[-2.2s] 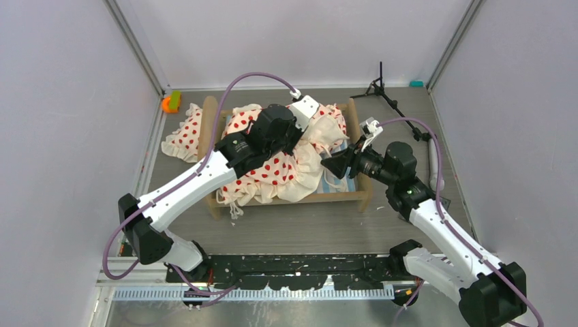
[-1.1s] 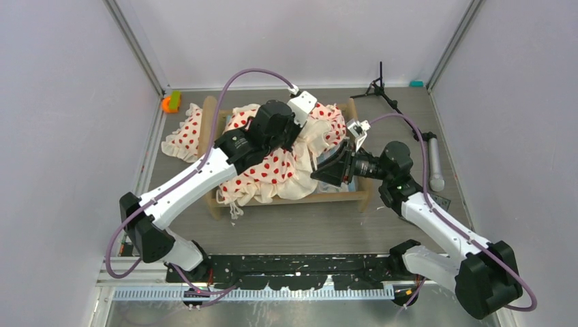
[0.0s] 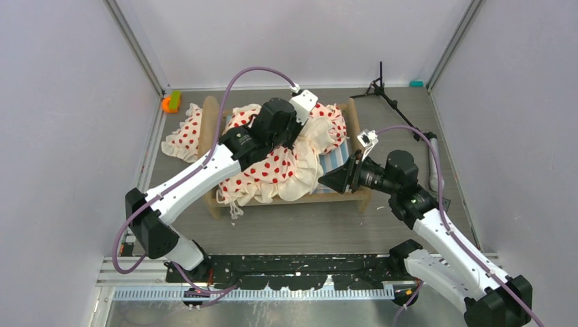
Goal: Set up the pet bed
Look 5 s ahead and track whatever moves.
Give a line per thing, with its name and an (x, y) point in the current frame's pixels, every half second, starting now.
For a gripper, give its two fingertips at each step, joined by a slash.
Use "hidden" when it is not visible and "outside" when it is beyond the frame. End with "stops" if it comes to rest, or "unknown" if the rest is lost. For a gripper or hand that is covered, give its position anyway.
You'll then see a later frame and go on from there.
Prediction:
robot's right gripper: (319, 179)/(325, 174) (308, 184)/(315, 180) (297, 191)/(303, 186) (295, 210)/(297, 202) (294, 222)/(297, 213) (305, 224)/(312, 216) (318, 226)/(332, 219) (335, 200)/(356, 195) (334, 173)/(347, 170) (312, 184)/(324, 176) (303, 178)/(310, 173)

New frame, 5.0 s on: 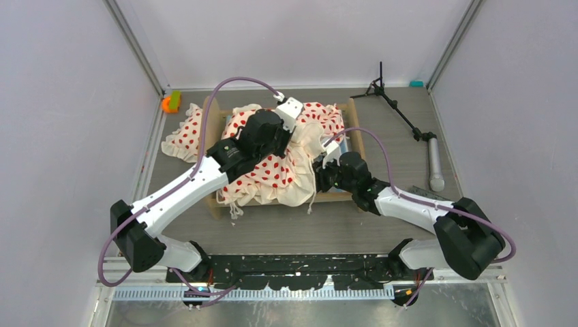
robot's left gripper: (287, 137)/(288, 137) (290, 138)/(290, 139) (292, 140)/(292, 140) (293, 139)/(293, 139) (293, 139)/(294, 140) (294, 140)/(294, 140) (297, 144)/(297, 144) stops
robot's right gripper: (304, 178)/(309, 174) (320, 171)/(321, 171) (334, 170)/(335, 170) (338, 167)/(339, 167) (340, 168)/(340, 167) (337, 176)/(338, 176) (337, 184)/(338, 184) (343, 183)/(343, 183) (336, 182)/(337, 182) (329, 191)/(336, 188) (343, 174)/(343, 174)

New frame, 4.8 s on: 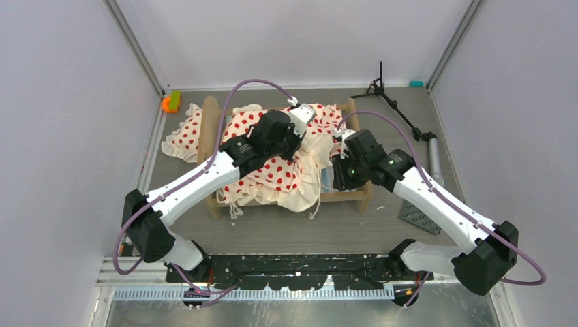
robot's left gripper: (298, 145)/(299, 146) (298, 147)/(299, 147) (297, 150)/(298, 150) (297, 150)/(298, 150) (297, 150)/(298, 150) (297, 150)/(298, 150) (297, 152)/(298, 152) (297, 160)/(297, 160) stops
robot's right gripper: (335, 186)/(342, 183) (342, 179)/(342, 179) (336, 182)/(336, 182) (334, 193)/(334, 193) (334, 194)/(334, 194) (334, 196)/(334, 196) (334, 197)/(334, 197) (329, 196)/(329, 196) (330, 198)/(330, 198) (331, 190)/(335, 190) (342, 172)/(354, 170)

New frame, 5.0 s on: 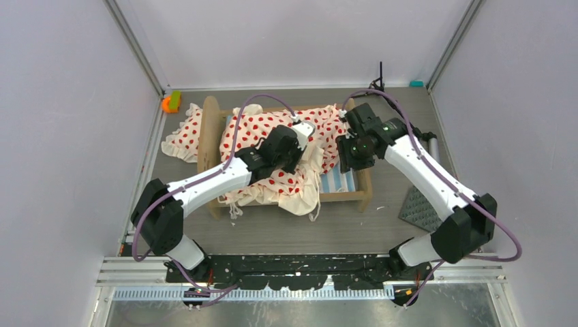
robot's right gripper: (342, 172)/(354, 169) (335, 192)/(339, 175) (338, 205)/(338, 188) (334, 207)/(333, 195) (333, 207)/(332, 200) (331, 212)/(330, 202) (327, 213)/(326, 203) (326, 216)/(328, 198) (336, 204)/(339, 186) (328, 193)/(330, 177) (324, 187)/(328, 177)

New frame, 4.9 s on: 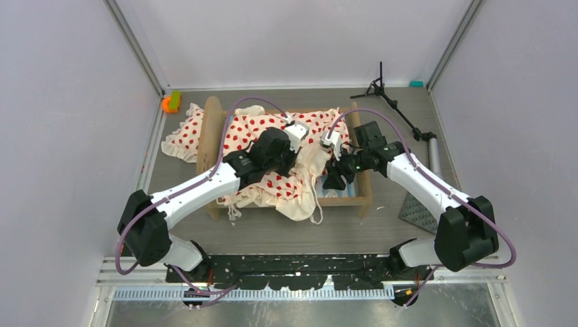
robot's right gripper: (324, 186)/(328, 176) (319, 188)/(325, 177) (330, 201)/(330, 181) (324, 207)/(323, 186) (322, 214)/(317, 194) (324, 221)/(318, 201) (324, 203)/(323, 182) (327, 211)/(326, 191) (329, 210)/(331, 190) (329, 217)/(328, 199) (328, 228)/(324, 210)

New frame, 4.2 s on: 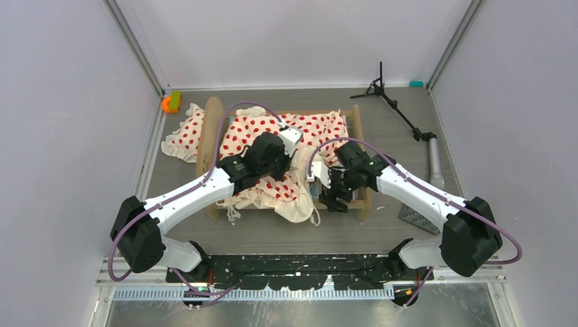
red polka-dot blanket: (281, 163) (281, 163) (281, 164) (282, 165) (283, 166) (283, 167) (284, 167) (284, 167) (293, 158) (306, 145) (317, 134)
wooden pet bed with striped mattress: (284, 160) (283, 161) (282, 163) (282, 164) (282, 164) (282, 164) (282, 164) (282, 164) (292, 157) (307, 147) (320, 138)
robot's left gripper: (287, 166)/(288, 167) (287, 167)/(288, 167) (287, 169)/(287, 169) (284, 173)/(285, 173) (287, 179)/(290, 181) (279, 186)/(294, 195) (265, 216)/(281, 218) (253, 224)/(270, 222) (249, 205)/(266, 202) (252, 179)/(268, 177) (257, 159)/(274, 155)
robot's right gripper: (329, 210)/(331, 191) (328, 224)/(326, 205) (327, 231)/(323, 214) (316, 227)/(315, 211) (320, 219)/(322, 200) (331, 193)/(349, 178) (368, 151)/(391, 155) (361, 151)/(369, 153) (368, 158)/(371, 160) (373, 175)/(377, 177) (364, 166)/(381, 170)

